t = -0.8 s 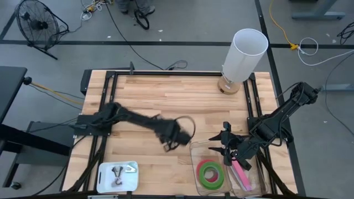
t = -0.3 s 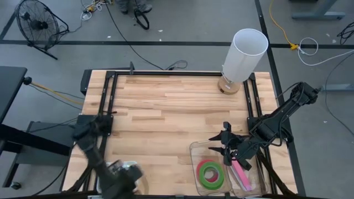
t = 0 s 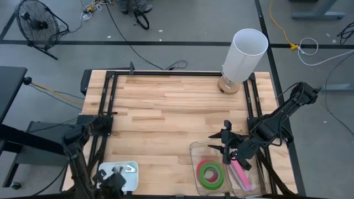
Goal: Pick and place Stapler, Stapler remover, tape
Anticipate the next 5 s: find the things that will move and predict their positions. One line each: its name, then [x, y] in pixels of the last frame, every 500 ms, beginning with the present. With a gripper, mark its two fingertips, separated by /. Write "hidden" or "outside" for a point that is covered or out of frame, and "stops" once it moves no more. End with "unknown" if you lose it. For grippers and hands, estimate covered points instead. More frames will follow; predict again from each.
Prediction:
robot's left gripper: [117, 183]/[121, 187] [121, 175]/[125, 179] [122, 168]/[132, 180] [156, 128]/[165, 141] [187, 109]/[195, 121] [193, 101]/[200, 112] [184, 89]/[191, 101] [170, 88]/[171, 100] [151, 99]/[153, 110] [138, 101]/[138, 111] [136, 101]/[135, 111]
robot's right gripper: [208, 146]/[209, 138] [208, 146]/[209, 138] [208, 146]/[209, 138] [204, 119]/[208, 112] [200, 102]/[205, 96] [202, 97]/[208, 91] [224, 83]/[227, 77] [241, 80]/[244, 76] [249, 78]/[252, 76] [238, 85]/[243, 82] [232, 90]/[236, 86]

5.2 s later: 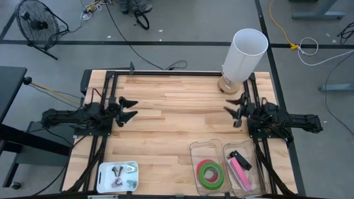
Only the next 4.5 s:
robot's left gripper: [138, 102]/[137, 111] [138, 103]/[139, 112] [138, 103]/[139, 112] [140, 112]/[137, 126] [140, 116]/[136, 130] stops
robot's right gripper: [224, 106]/[226, 99] [221, 119]/[221, 112] stops

